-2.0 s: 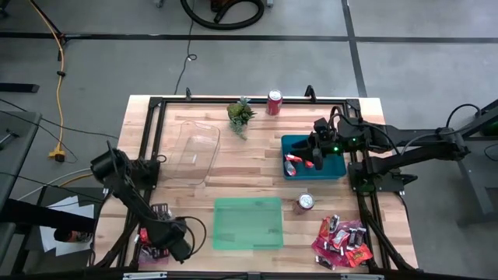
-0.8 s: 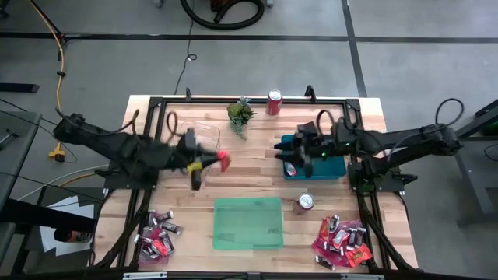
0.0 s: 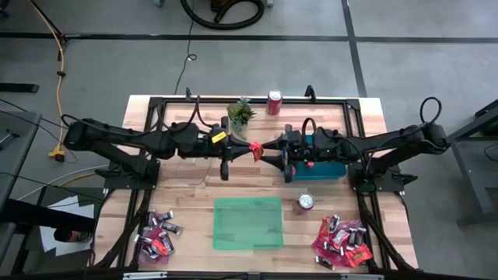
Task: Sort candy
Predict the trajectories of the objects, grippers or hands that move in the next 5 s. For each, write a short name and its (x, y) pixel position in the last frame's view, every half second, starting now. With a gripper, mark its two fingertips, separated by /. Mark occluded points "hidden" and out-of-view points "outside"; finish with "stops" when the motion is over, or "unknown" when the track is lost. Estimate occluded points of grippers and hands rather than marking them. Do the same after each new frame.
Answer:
red candy packet: (256, 151) (258, 150) (268, 148) (297, 144) (321, 158) stops
robot's left gripper: (256, 147)/(256, 147) (258, 145)/(258, 145) (258, 143)/(258, 148) (219, 133)/(223, 144) (225, 149)/(228, 157) (226, 141)/(229, 150) stops
robot's right gripper: (259, 158)/(260, 147) (260, 162)/(259, 152) (260, 158)/(260, 157) (304, 152)/(304, 152) (323, 160)/(323, 160) (321, 162)/(321, 162) (321, 161)/(329, 158) (324, 189)/(331, 185) (326, 224)/(335, 222) (324, 222)/(333, 220) (322, 224)/(331, 222)

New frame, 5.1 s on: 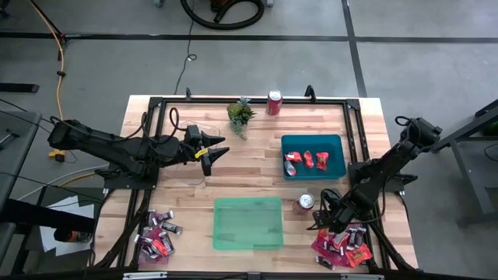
red-orange candy packet: (324, 227) (324, 229) (328, 229) (319, 198) (308, 168) (314, 160) (324, 158) (306, 163) stops
robot's left gripper: (226, 139)/(229, 148) (225, 140)/(229, 148) (225, 139)/(229, 148) (226, 138)/(229, 147) (227, 134)/(230, 144) (227, 134)/(230, 143) (227, 134)/(230, 144) (227, 134)/(230, 144) (227, 134)/(230, 144) (226, 134)/(230, 144) (225, 158)/(226, 169)
robot's right gripper: (323, 223)/(332, 220) (320, 224)/(329, 222) (326, 222)/(327, 221) (324, 197)/(325, 197) (307, 162)/(307, 162) (324, 138)/(324, 138) (330, 147)/(330, 147) (312, 151)/(312, 151) (324, 154)/(324, 154) (321, 155)/(331, 150) (297, 150)/(302, 144)

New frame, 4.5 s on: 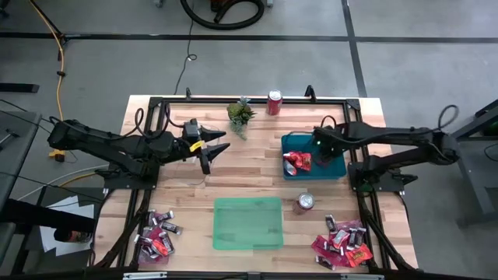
red and silver candy packet: (160, 247) hidden hidden hidden hidden hidden (214, 152) (244, 154) (254, 152) (254, 150) (260, 152)
robot's left gripper: (226, 134)/(230, 144) (225, 158)/(226, 169) (177, 242)/(171, 254) (162, 250)/(157, 261) (167, 247)/(163, 257) (167, 246)/(167, 247) (216, 153)/(216, 153) (250, 153)/(250, 153) (252, 149)/(252, 149) (252, 147)/(252, 147) (252, 142)/(252, 147)
robot's right gripper: (321, 155)/(331, 150) (297, 150)/(302, 144) (295, 158)/(300, 151) (296, 159)/(302, 152) (296, 159)/(302, 152) (296, 159)/(301, 152) (278, 156)/(279, 148) (258, 169)/(257, 155) (256, 162)/(256, 147) (255, 156)/(256, 149) (261, 153)/(261, 153)

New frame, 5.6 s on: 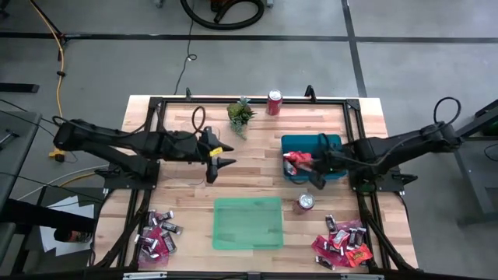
red and silver candy packet: (305, 165) (316, 152) hidden (317, 159) stops
robot's right gripper: (312, 167)/(312, 167) (316, 158)/(316, 158) (320, 163)/(320, 163) (316, 162)/(319, 162) (314, 162)/(323, 158) (329, 211)/(338, 207) (338, 245)/(349, 243) (334, 243)/(346, 241) (342, 242)/(343, 241) (331, 216)/(332, 216) (329, 156)/(329, 156)

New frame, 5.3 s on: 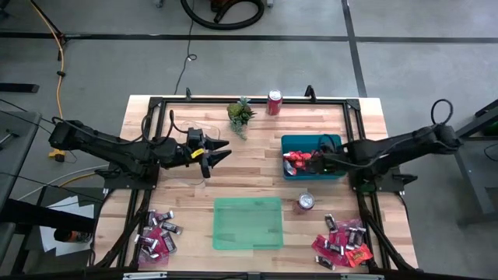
red and silver candy packet: (301, 163) hidden hidden hidden (319, 166) stops
orange candy packet: (359, 255) (359, 255) (359, 255) (359, 255) (359, 255) (359, 255) (359, 255) (360, 255) (361, 258) hidden (313, 145)
robot's right gripper: (316, 168)/(316, 168) (320, 167)/(320, 167) (315, 165)/(315, 165) (315, 166)/(320, 166) (310, 168)/(318, 165) (339, 236)/(344, 228) (360, 265)/(360, 252) (355, 260)/(354, 247) (356, 257)/(356, 256) (330, 227)/(330, 227) (314, 144)/(314, 144)

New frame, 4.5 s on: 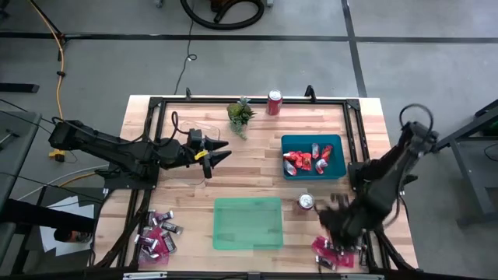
orange candy packet: hidden (313, 145) hidden hidden hidden (319, 165) stops
robot's left gripper: (229, 144)/(231, 152) (228, 143)/(231, 150) (228, 142)/(231, 149) (227, 141)/(231, 149) (227, 141)/(231, 148) (227, 141)/(231, 148) (228, 142)/(231, 150) (227, 141)/(231, 149) (227, 140)/(231, 148) (232, 162)/(231, 171) (186, 234)/(182, 246)
robot's right gripper: (330, 227)/(330, 227) (314, 144)/(314, 144) (308, 153)/(308, 153) (318, 158)/(318, 158) (324, 158)/(324, 158) (319, 157)/(319, 157) (316, 158)/(316, 158) (316, 164)/(326, 160) (310, 143)/(318, 138) (296, 158)/(302, 152) (296, 159)/(302, 152)

